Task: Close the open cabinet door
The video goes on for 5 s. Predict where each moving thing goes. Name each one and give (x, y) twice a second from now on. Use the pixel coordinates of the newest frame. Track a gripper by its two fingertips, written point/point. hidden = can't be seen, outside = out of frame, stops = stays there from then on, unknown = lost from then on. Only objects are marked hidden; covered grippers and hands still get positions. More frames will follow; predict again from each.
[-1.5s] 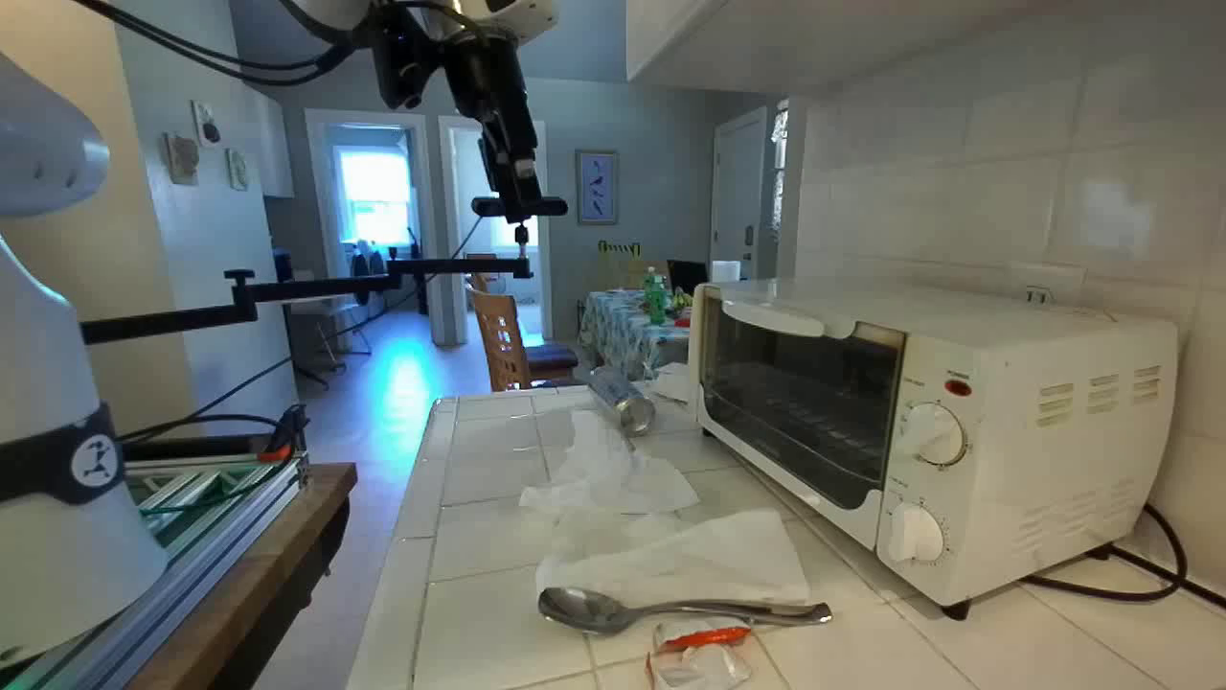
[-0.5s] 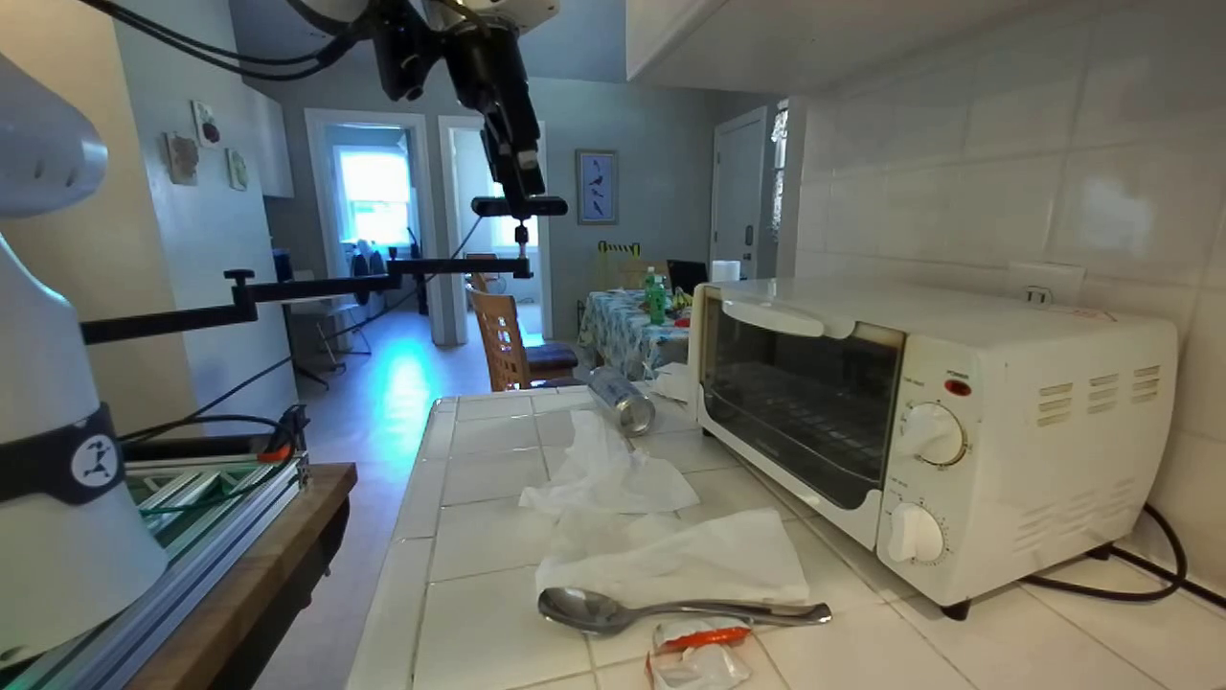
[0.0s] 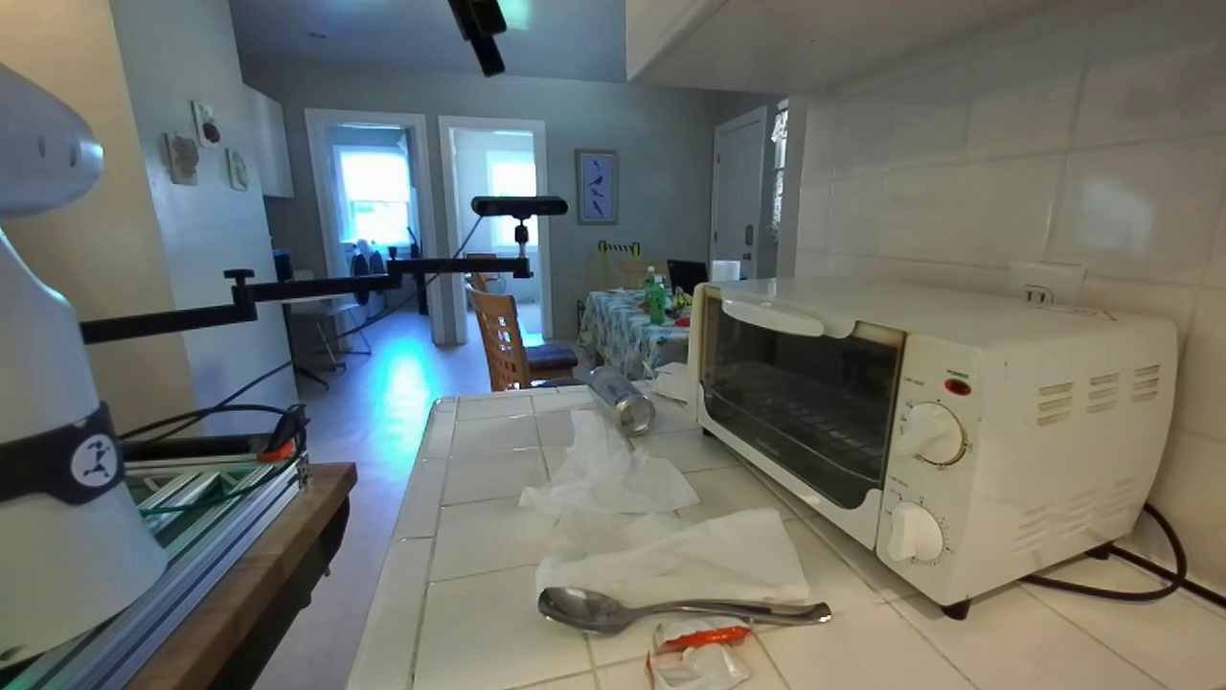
gripper: (501, 34)/(499, 74) outside outside outside outside outside outside outside outside stops

